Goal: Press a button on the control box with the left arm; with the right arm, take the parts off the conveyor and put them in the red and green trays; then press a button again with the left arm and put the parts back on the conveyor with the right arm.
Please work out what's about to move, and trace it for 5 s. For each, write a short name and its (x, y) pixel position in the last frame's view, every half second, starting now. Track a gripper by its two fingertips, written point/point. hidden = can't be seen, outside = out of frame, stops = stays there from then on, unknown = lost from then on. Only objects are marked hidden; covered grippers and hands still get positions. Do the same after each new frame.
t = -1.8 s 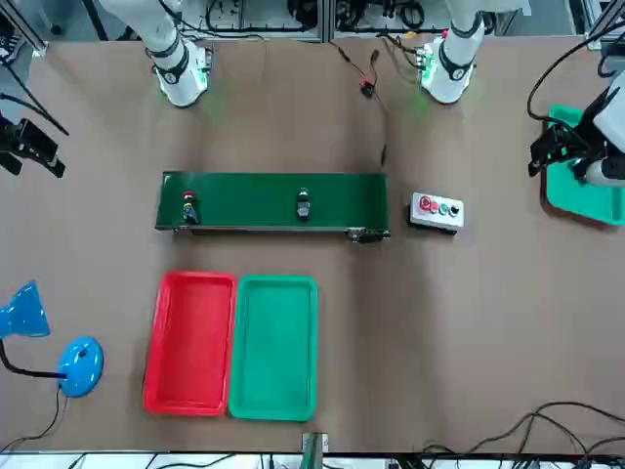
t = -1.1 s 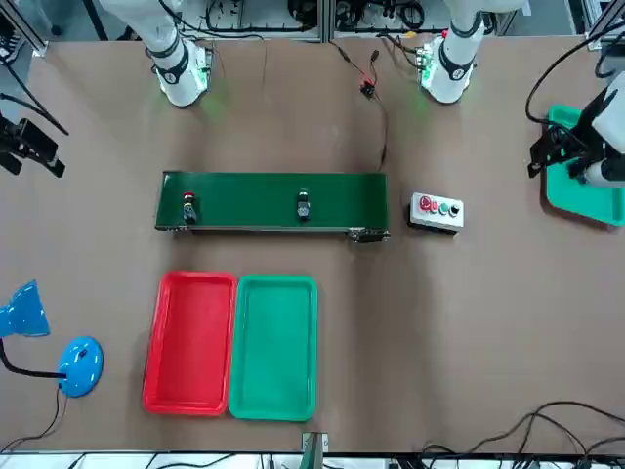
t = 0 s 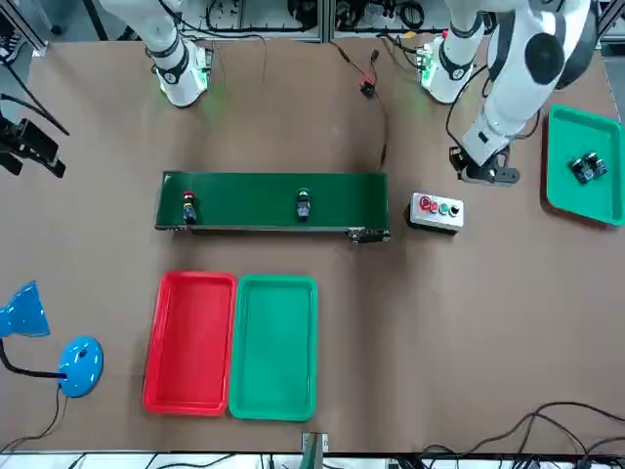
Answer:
left gripper: (18, 173)/(61, 175) (18, 173)/(61, 175) (18, 173)/(61, 175) (18, 173)/(61, 175) (18, 173)/(61, 175) (18, 173)/(61, 175) (18, 173)/(61, 175) (18, 173)/(61, 175) (28, 176)/(69, 177) (81, 192)/(112, 187) (134, 208)/(154, 198)
right gripper: (459, 177)/(465, 179) (447, 191)/(452, 192) (443, 197)/(448, 198) (439, 203)/(443, 204) (436, 206)/(440, 208) (435, 207)/(439, 209) (434, 207)/(438, 209) (435, 207)/(439, 209) (445, 204)/(452, 206) (486, 187)/(508, 189) (528, 170)/(563, 172)

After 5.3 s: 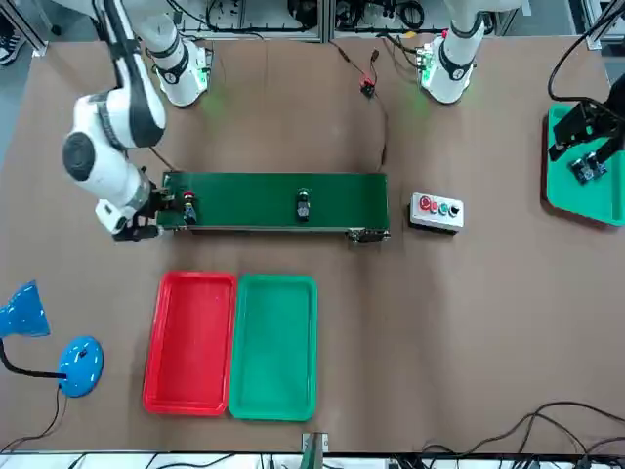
red-capped push button part: (189, 207) (189, 207) (189, 207) (190, 207) (191, 216) (187, 258) (183, 315) (189, 323) stops
left gripper: (166, 218)/(180, 204) (184, 219)/(196, 206) (185, 217)/(200, 207) (186, 215)/(201, 208) (186, 221)/(196, 217) (181, 264)/(193, 260) (178, 320)/(188, 316) (185, 328)/(195, 325) (185, 334)/(203, 329) (217, 299)/(235, 293) (256, 253)/(274, 247)
right gripper: (553, 159)/(596, 162) (547, 162)/(588, 170) (538, 172)/(581, 179) (539, 175)/(582, 182) (540, 176)/(583, 183) stops

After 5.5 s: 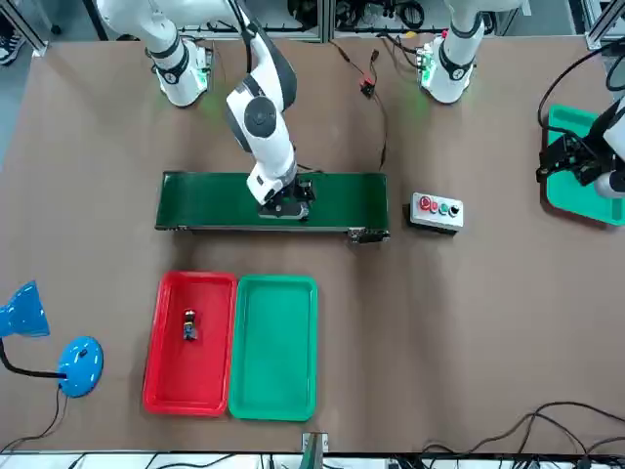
green-capped push button part: (303, 204) (303, 204) (303, 204) hidden hidden hidden (282, 307) (277, 314) (271, 323) (267, 328) (267, 327)
left gripper: (295, 207)/(312, 200) (300, 203)/(321, 196) (298, 205)/(317, 200) (298, 206)/(313, 203) (295, 223)/(307, 221) (287, 262)/(300, 260) (279, 302)/(292, 299) (272, 317)/(285, 314) (266, 325)/(278, 322) (261, 330)/(275, 327) (261, 330)/(275, 327)

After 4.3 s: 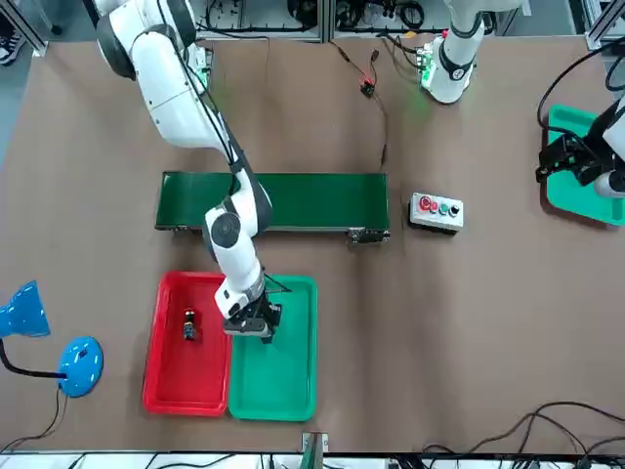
left gripper: (262, 330)/(274, 327) (261, 330)/(275, 327) (258, 330)/(276, 326) (244, 326)/(264, 323) (208, 313)/(234, 310) (139, 270)/(176, 272) (65, 212)/(108, 214) (14, 170)/(59, 171) (0, 166)/(44, 169) stops
right gripper: (539, 181)/(582, 185) (539, 181)/(582, 185) (539, 181)/(582, 185) (539, 181)/(582, 185) (539, 181)/(582, 185) (538, 181)/(581, 185) (537, 181)/(581, 185) (537, 181)/(581, 185) (537, 181)/(581, 185) (526, 177)/(568, 182) (496, 186)/(508, 188)

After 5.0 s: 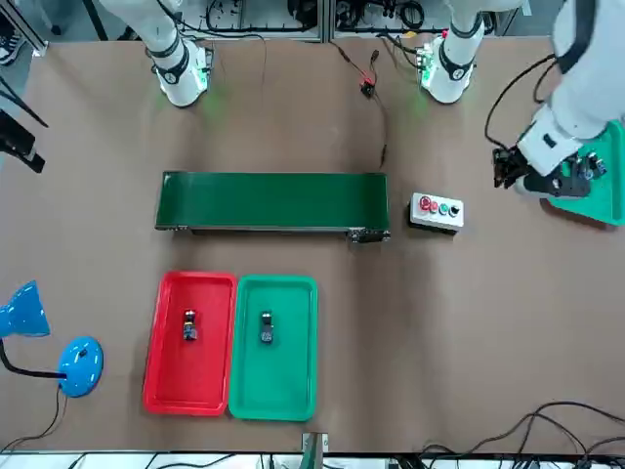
left gripper: (0, 168)/(40, 171) (0, 168)/(40, 171) (0, 169)/(41, 172) (0, 169)/(41, 172) (0, 169)/(41, 172) (0, 169)/(41, 172) (0, 170)/(42, 172) (1, 172)/(45, 173) (38, 213)/(81, 211) (93, 282)/(131, 279) (129, 316)/(160, 313)
right gripper: (496, 186)/(508, 188) (472, 194)/(477, 195) (449, 208)/(453, 210) (445, 207)/(449, 209) (443, 207)/(447, 209) (441, 208)/(445, 210) (451, 208)/(459, 210) (498, 210)/(525, 212) (541, 183)/(581, 186) (552, 171)/(596, 175) (547, 176)/(591, 181)

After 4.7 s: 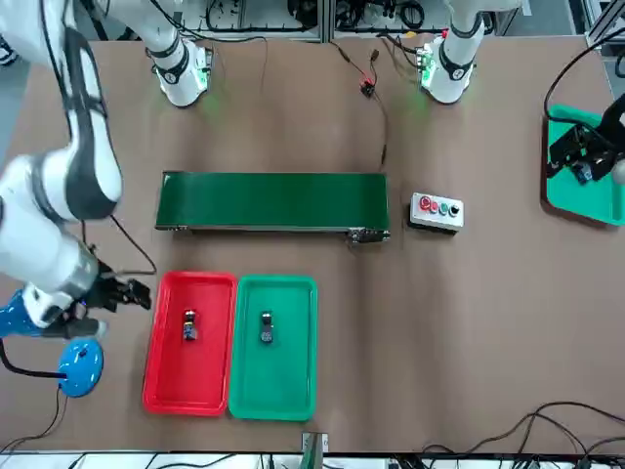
red-capped push button part: (189, 325) (189, 325) (189, 325) (189, 325) (190, 325) (188, 320) (180, 308) (175, 290) (173, 252) (174, 216) (191, 200)
left gripper: (113, 310)/(148, 308) (140, 321)/(168, 317) (167, 332)/(187, 327) (183, 337)/(200, 331) (185, 332)/(199, 328) (183, 324)/(194, 321) (175, 312)/(187, 309) (169, 295)/(181, 291) (167, 256)/(180, 252) (168, 220)/(181, 216) (186, 204)/(197, 200)

